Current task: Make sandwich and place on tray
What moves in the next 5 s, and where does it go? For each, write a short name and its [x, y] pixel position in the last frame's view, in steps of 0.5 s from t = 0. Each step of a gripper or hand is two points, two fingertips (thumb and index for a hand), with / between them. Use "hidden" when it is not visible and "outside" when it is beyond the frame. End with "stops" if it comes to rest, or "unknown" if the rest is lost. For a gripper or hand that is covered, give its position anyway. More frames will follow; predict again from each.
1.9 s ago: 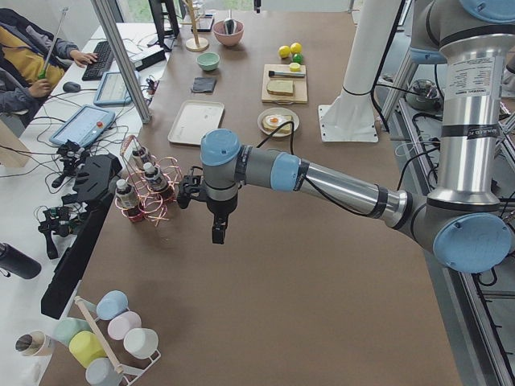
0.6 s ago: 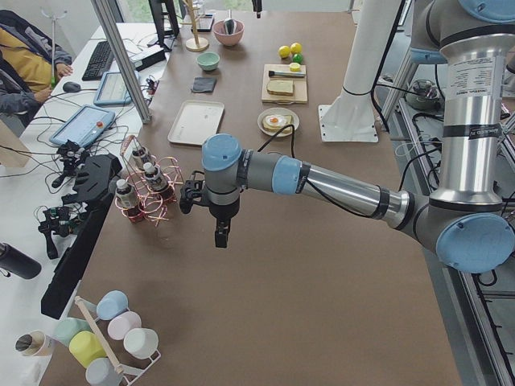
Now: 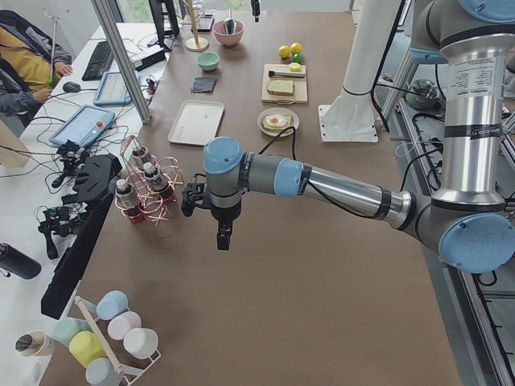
green-handled reacher tool: [53, 50] [54, 50] [56, 51] [57, 52] [56, 57] [54, 62] [53, 66] stops
hand on the left: [48, 86]/[52, 89] [49, 87]/[53, 90] [49, 87]/[53, 90] [50, 88]/[53, 91] [53, 83]/[57, 86] [56, 79]/[61, 81] [58, 75]/[64, 78] stops
hand on the right: [56, 75]/[62, 76] [56, 74]/[61, 77] [55, 73]/[60, 77] [55, 72]/[59, 77] [54, 67]/[58, 73] [53, 61]/[57, 69] stops
robot's right gripper: [259, 25]/[256, 19] [258, 36]/[257, 31] [263, 52]/[264, 47] [272, 68]/[274, 62] [279, 78]/[282, 73] [281, 83]/[283, 78] [282, 86]/[283, 81] [282, 86]/[282, 84] [282, 85]/[282, 85] [282, 82]/[282, 82] [280, 88]/[280, 88]

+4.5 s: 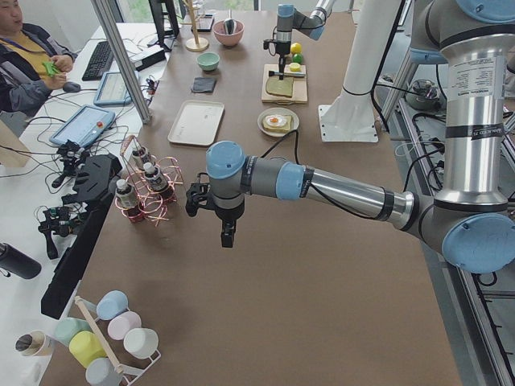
plain bread slice: [279, 86] [280, 93] [282, 100] [282, 108] [280, 117] [279, 118] [278, 118] [278, 117] [278, 117] [278, 117] hidden
green-handled reacher tool: [51, 68] [51, 68] [51, 68] [50, 66] [47, 58] [49, 57] [51, 58] [52, 59] [49, 58] stops
hand on the left: [60, 74]/[66, 76] [61, 74]/[66, 76] [61, 74]/[67, 76] [60, 73]/[66, 76] [57, 71]/[63, 75] [59, 69]/[65, 73] [60, 68]/[65, 72] [59, 68]/[65, 72] [52, 65]/[57, 68] [43, 60]/[49, 64] [45, 62]/[51, 66]
hand on the right: [51, 59]/[55, 67] [51, 59]/[55, 67] [51, 59]/[55, 67] [50, 57]/[54, 64] [50, 51]/[53, 57] [52, 52]/[55, 59] [53, 53]/[56, 60] [54, 53]/[57, 61] [51, 51]/[54, 59] stops
robot's left gripper: [229, 244]/[234, 217] [229, 244]/[234, 217] [230, 245]/[234, 218] [234, 247]/[238, 220] [236, 247]/[240, 221] [235, 247]/[239, 220] [236, 247]/[239, 221] [235, 244]/[238, 217] [237, 219]/[240, 195] [254, 186]/[254, 165] [271, 157]/[270, 140]
robot's right gripper: [282, 82]/[282, 82] [280, 87]/[280, 87] [284, 100]/[284, 100] [283, 109]/[283, 109] [281, 113]/[281, 113] [280, 113]/[280, 113] [280, 114]/[280, 112] [274, 108]/[276, 104] [266, 91]/[269, 87] [263, 76]/[264, 71] [261, 56]/[261, 52]

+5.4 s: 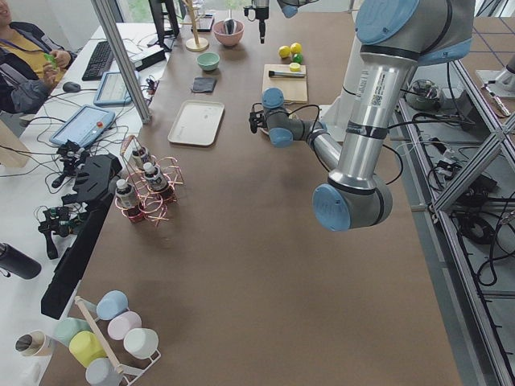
round white plate: [278, 122] [278, 122] [278, 122] [278, 122] [278, 122] [278, 121] [267, 117] [253, 114] [234, 114] [215, 114] [198, 115]
robot's left gripper: [277, 146]/[276, 131] [276, 140]/[276, 130] [277, 141]/[277, 133] [278, 139]/[278, 133] [278, 137]/[278, 137] [277, 134]/[277, 134] [270, 131]/[270, 130] [252, 128]/[252, 127] [226, 129]/[226, 129] [206, 129]/[206, 129] [199, 129]/[199, 128]

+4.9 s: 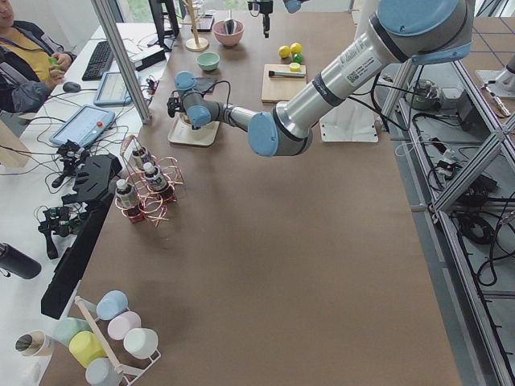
green-handled reacher tool: [53, 62] [49, 61] [46, 60] [44, 59] [44, 60] [44, 61] [43, 61] [44, 61] [45, 59] [45, 56] [45, 54]
hand on the left: [56, 66]/[63, 72] [52, 66]/[59, 71] [47, 64]/[54, 69] [42, 60]/[49, 65] outside outside outside outside [43, 63]/[51, 68] [44, 63]/[51, 69] [42, 59]/[49, 65]
hand on the right: [52, 55]/[57, 63] [49, 54]/[53, 62] [46, 53]/[50, 60] stops
robot's left gripper: [199, 129]/[199, 128] [197, 131]/[197, 131] [196, 131]/[196, 131] [196, 133]/[196, 130] [198, 137]/[199, 124] [210, 137]/[212, 125] [216, 154]/[222, 140] [217, 196]/[228, 180] [231, 250]/[245, 228] [254, 279]/[267, 253] [253, 290]/[262, 262]
robot's right gripper: [268, 40]/[267, 37] [269, 40]/[267, 37] [269, 40]/[267, 37] [269, 40]/[268, 37] [269, 40]/[268, 37] [268, 41]/[267, 37] [266, 41]/[265, 36] [264, 31]/[262, 25] [264, 21]/[262, 15] [265, 20]/[263, 14] [265, 17]/[263, 10]

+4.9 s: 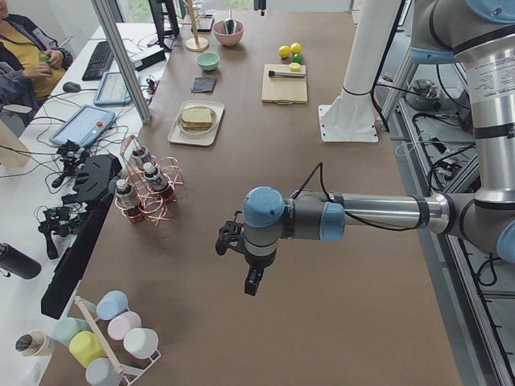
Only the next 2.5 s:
green-handled reacher tool: [45, 54] [46, 56] [46, 57] [45, 55] [44, 53] [48, 41]
hand on the left: [44, 64]/[51, 69] [27, 33]/[34, 36] [16, 13]/[22, 15] [27, 35]/[33, 38] [38, 57]/[44, 62] [42, 62]/[48, 65]

